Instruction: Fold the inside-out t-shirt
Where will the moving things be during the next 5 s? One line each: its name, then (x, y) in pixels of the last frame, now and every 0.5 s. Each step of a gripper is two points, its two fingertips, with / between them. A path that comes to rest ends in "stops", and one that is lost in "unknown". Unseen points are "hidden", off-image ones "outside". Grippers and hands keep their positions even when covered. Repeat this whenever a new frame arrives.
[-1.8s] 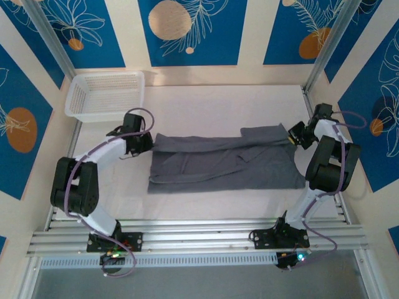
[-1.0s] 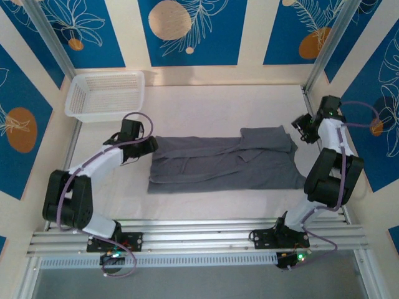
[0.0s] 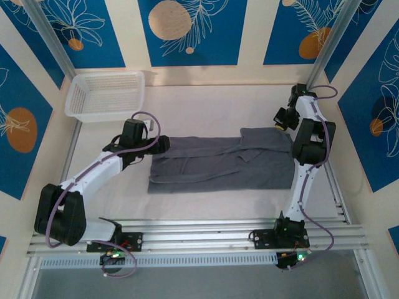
grey t-shirt: (226, 163) (226, 163) (225, 163) (225, 164) (225, 164) (225, 164) (219, 162) (209, 160) (199, 157) (195, 156) (195, 156)
robot's left gripper: (152, 144)/(167, 142) (152, 143)/(168, 142) (157, 145)/(173, 144) (161, 148)/(177, 148) (161, 149)/(176, 148) (174, 146)/(179, 146) (188, 150)/(188, 150) (196, 128)/(196, 128) (206, 114)/(206, 114) (201, 96)/(210, 95) (167, 155)/(177, 154)
robot's right gripper: (278, 127)/(279, 127) (285, 153)/(286, 155) (268, 127)/(279, 138) (258, 141)/(265, 145) (255, 149)/(255, 149) (259, 147)/(264, 152) (265, 159)/(265, 159) (248, 163)/(248, 163) (191, 180)/(191, 180) (203, 168)/(206, 169) (225, 191)/(233, 194)

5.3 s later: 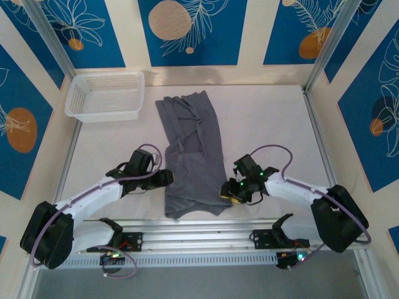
grey t-shirt: (195, 156) (195, 156) (195, 156) (195, 156) (195, 156) (195, 156) (194, 159) (193, 153) (192, 131) (190, 126) (190, 126)
robot's left gripper: (161, 182)/(172, 179) (162, 196)/(172, 191) (164, 197)/(168, 195) (167, 197)/(172, 194) (167, 197)/(173, 194) (174, 190)/(174, 190) (174, 196)/(174, 196) (169, 186)/(169, 186) (165, 131)/(165, 131) (164, 113)/(165, 113) (152, 119)/(164, 112)
robot's right gripper: (222, 195)/(230, 198) (225, 191)/(225, 191) (225, 192)/(226, 192) (226, 193)/(226, 193) (226, 193)/(226, 193) (226, 193)/(226, 194) (227, 197)/(227, 197) (227, 183)/(227, 183) (223, 119)/(223, 119) (212, 97)/(213, 97) (215, 113)/(228, 118)

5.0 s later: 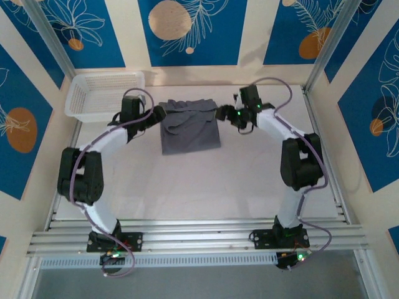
grey t-shirt: (190, 126) (190, 126) (194, 154) (197, 167) stops
robot's left gripper: (152, 120)/(164, 113) (163, 149)/(168, 146) (170, 169)/(170, 169) (163, 176)/(173, 173) (171, 174)/(180, 170) (177, 171)/(181, 170) (171, 147)/(171, 147) (158, 135)/(164, 129) (165, 156)/(165, 155) (174, 138)/(175, 137) (158, 133)/(167, 128)
robot's right gripper: (216, 116)/(229, 122) (217, 144)/(219, 145) (225, 163)/(225, 163) (227, 168)/(237, 173) (224, 146)/(232, 151) (225, 148)/(226, 148) (220, 132)/(220, 133) (227, 132)/(231, 134) (223, 151)/(223, 151) (216, 137)/(216, 137) (224, 129)/(230, 132)

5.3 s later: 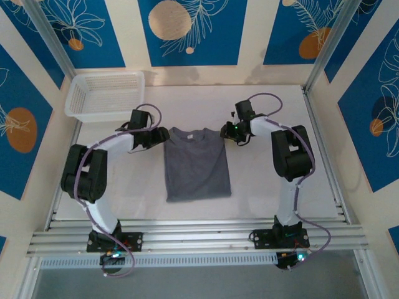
grey t-shirt: (197, 166) (197, 166) (197, 166) (197, 166) (197, 166) (197, 166) (199, 130) (199, 149) (201, 165) (206, 162) (209, 161)
robot's left gripper: (158, 141)/(167, 136) (163, 144)/(171, 140) (171, 143)/(172, 143) (171, 143)/(171, 143) (171, 143)/(171, 143) (171, 143)/(171, 143) (176, 108)/(176, 108) (171, 156)/(171, 156) (175, 146)/(175, 146) (183, 147)/(183, 147) (178, 149)/(185, 147)
robot's right gripper: (222, 135)/(228, 137) (217, 137)/(221, 138) (218, 137)/(221, 138) (224, 137)/(231, 140) (218, 137)/(224, 139) (219, 139)/(219, 139) (217, 102)/(217, 102) (224, 156)/(224, 156) (229, 152)/(230, 153) (238, 156)/(238, 156) (240, 152)/(247, 155)

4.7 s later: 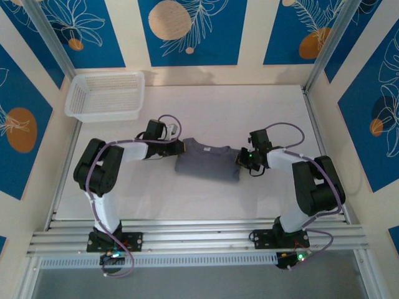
grey t-shirt: (208, 161) (209, 161) (208, 161) (214, 161) (244, 160) (273, 159) (278, 140) (280, 129) (279, 125) (277, 107) (273, 102)
robot's left gripper: (184, 149)/(185, 149) (181, 142)/(189, 142) (184, 162)/(192, 161) (177, 161)/(185, 159) (240, 161)/(251, 160) (200, 133)/(217, 138) (177, 144)/(196, 148) (170, 144)/(190, 147) (169, 143)/(189, 146) (166, 143)/(186, 146) (159, 143)/(181, 146)
robot's right gripper: (238, 161)/(240, 161) (235, 145)/(244, 149) (233, 164)/(241, 168) (242, 164)/(249, 171) (252, 170)/(257, 182) (261, 164)/(263, 176) (266, 142)/(267, 147) (270, 134)/(275, 142) (289, 138)/(291, 146) (288, 113)/(290, 119) (284, 111)/(287, 120)

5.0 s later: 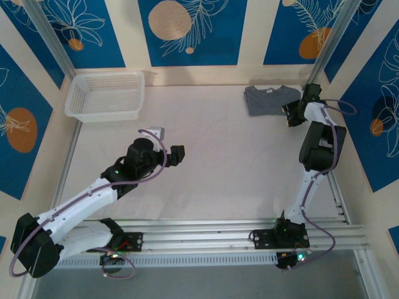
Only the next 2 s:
robot's left gripper: (160, 143)/(181, 146) (122, 137)/(147, 137) (102, 151)/(124, 147) (116, 146)/(138, 146) (119, 143)/(140, 144)
robot's right gripper: (284, 111)/(287, 120) (270, 120)/(282, 128) (260, 143)/(279, 146) (257, 137)/(278, 139) (257, 136)/(277, 138)

